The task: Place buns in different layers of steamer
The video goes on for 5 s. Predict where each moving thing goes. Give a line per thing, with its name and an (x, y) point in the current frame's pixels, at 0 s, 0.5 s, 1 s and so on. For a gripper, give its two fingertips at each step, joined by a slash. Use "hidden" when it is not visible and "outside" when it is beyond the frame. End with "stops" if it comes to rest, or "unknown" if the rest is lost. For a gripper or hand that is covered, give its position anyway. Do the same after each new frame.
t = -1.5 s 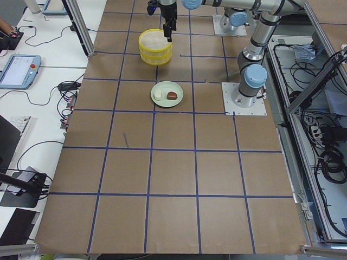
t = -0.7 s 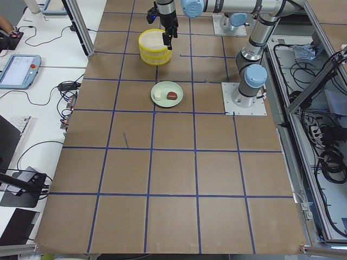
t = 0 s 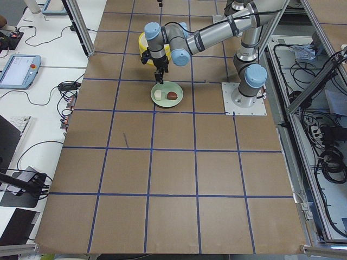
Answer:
white bun: (158, 94) (158, 94) (158, 95) (156, 89) (153, 81) (150, 73) (152, 60) (151, 49) stops
yellow steamer layer with white liner: (155, 43) (155, 43) (155, 43) (155, 43) (154, 42) (154, 41) (159, 19) (162, 3) (162, 3) (162, 4) (160, 9)
robot's left gripper: (163, 83)/(167, 73) (156, 94)/(162, 84) (154, 99)/(159, 89) (155, 98)/(157, 93) (151, 92)/(152, 91) (148, 74)/(149, 72) (149, 62)/(150, 61) (150, 46)/(150, 46) (149, 43)/(149, 39) (146, 51)/(148, 40) (156, 74)/(158, 64)
robot's right gripper: (161, 6)/outside (158, 23)/(159, 15) (155, 32)/(156, 25) (154, 36)/(155, 29) (155, 34)/(155, 32) (156, 29)/(156, 28) (160, 10)/(160, 9) outside stops

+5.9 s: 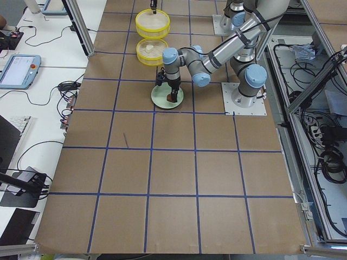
brown bun: (171, 98) (172, 99) (172, 98) (169, 80) (166, 62) (166, 53) (167, 50) (167, 45) (165, 40) (160, 32) (155, 26)
yellow steamer layer with white liner: (152, 24) (152, 33) (151, 42) (151, 43) stops
robot's left gripper: (176, 102)/(177, 91) (172, 103)/(173, 93) (172, 102)/(173, 96) (169, 93)/(169, 92) (164, 66)/(164, 65) (169, 52)/(169, 51) (169, 50)/(169, 49) (168, 50)/(169, 49) (166, 42)/(166, 41) (161, 34)/(161, 33) (152, 26)/(152, 25)
robot's right gripper: (155, 15)/(155, 14) (154, 27)/(154, 26) (154, 31)/(154, 31) (156, 33)/(156, 32) (155, 33)/(156, 32) (155, 34)/(156, 33) (154, 35)/(156, 30) (153, 15)/(155, 7) outside stops

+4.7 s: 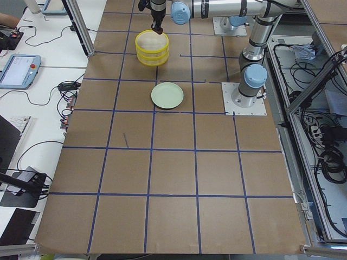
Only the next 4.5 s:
brown bun: (157, 29) (153, 24) (150, 21) (148, 23) (150, 30) (153, 38) (154, 41) stops
robot's left gripper: (158, 31)/(158, 30) (150, 24)/(151, 23) (150, 22)/(151, 21) (148, 25)/(148, 24) (146, 31)/(147, 31) (149, 39)/(155, 33) (148, 39)/(157, 31) (147, 33)/(156, 24) (157, 38)/(165, 28) (170, 52)/(173, 40)

